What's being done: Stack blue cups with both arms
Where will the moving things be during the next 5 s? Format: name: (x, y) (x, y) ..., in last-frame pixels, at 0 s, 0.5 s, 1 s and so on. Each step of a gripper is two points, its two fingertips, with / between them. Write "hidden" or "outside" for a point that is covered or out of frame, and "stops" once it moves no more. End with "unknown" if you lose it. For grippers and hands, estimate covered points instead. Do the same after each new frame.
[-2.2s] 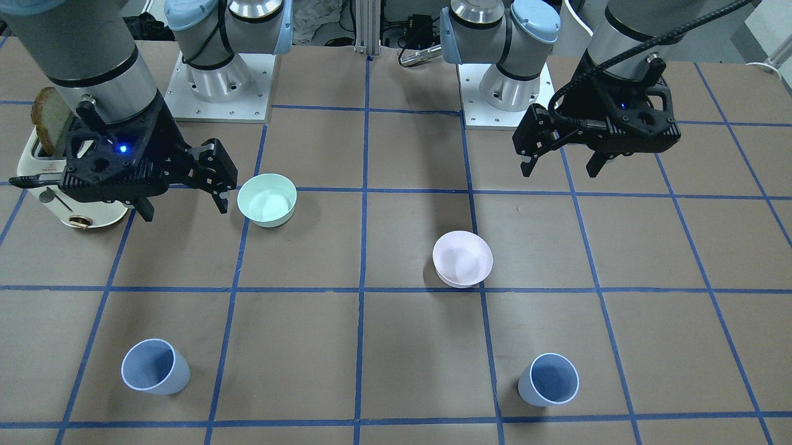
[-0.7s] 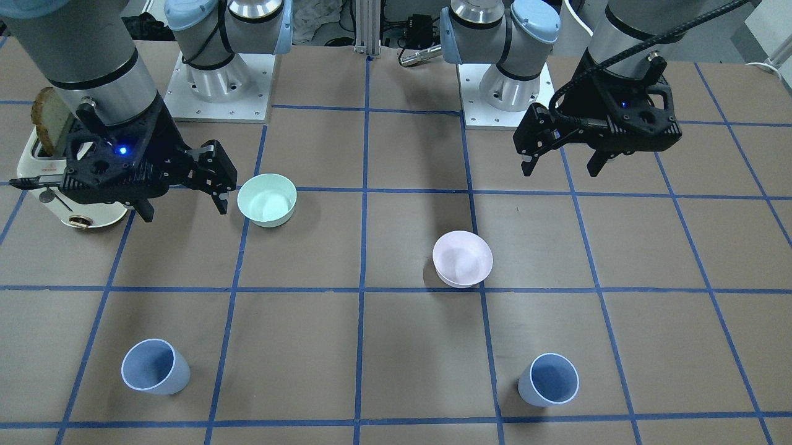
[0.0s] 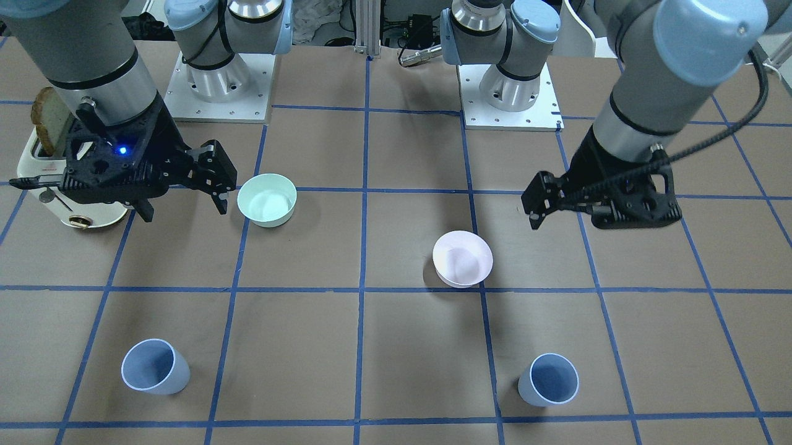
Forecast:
blue cup: (548, 379) (548, 379) (545, 378) (502, 361) (458, 344) (415, 328) (398, 325) (381, 322) (371, 321) stops
robot's left gripper: (593, 219)/(535, 221) (586, 342)/(530, 342) (555, 366)/(508, 364) (538, 377)/(518, 375) (497, 363)/(495, 363) (397, 321)/(395, 321) (364, 314)/(361, 314) (360, 318)/(357, 318) (387, 293)/(351, 294) (470, 245)/(414, 247) (506, 203)/(447, 205)
robot's right gripper: (223, 210)/(155, 217) (220, 211)/(153, 218) (215, 212)/(147, 218) (215, 213)/(148, 219) (215, 213)/(148, 219) (214, 214)/(147, 219) (212, 214)/(145, 219) (212, 214)/(146, 219) (211, 215)/(145, 220) (175, 258)/(111, 262) (154, 333)/(92, 336)

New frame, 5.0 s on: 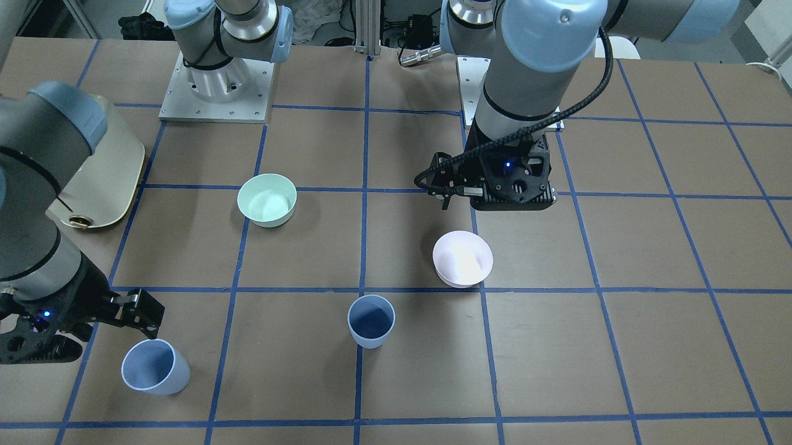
blue cup: (155, 367) (155, 367) (155, 366) (168, 362) (219, 345) (274, 327) (338, 308) (378, 296) (377, 299) (374, 306) (370, 313)
robot's left gripper: (505, 205)/(447, 206) (517, 185)/(460, 187) (540, 181)/(483, 185) (543, 181)/(486, 185) (543, 180)/(486, 184) (544, 179)/(487, 183) stops
robot's right gripper: (154, 331)/(93, 334) (153, 363)/(96, 366) (154, 364)/(113, 366) (134, 367)/(132, 367) (156, 356)/(153, 356) (271, 319)/(268, 319) (346, 288)/(344, 288) (353, 289)/(351, 288) (353, 292)/(350, 291) (359, 296)/(343, 294) (356, 309)/(312, 305)

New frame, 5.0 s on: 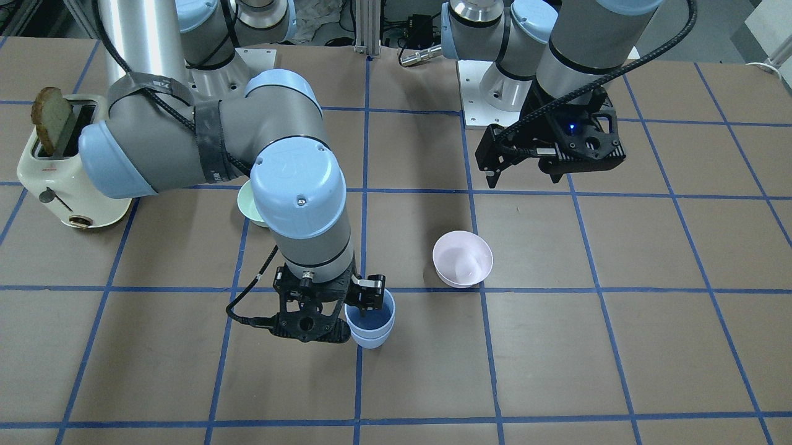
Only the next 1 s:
robot's right gripper: (358, 309)/(315, 305) (286, 268)/(222, 269) (259, 203)/(194, 209)

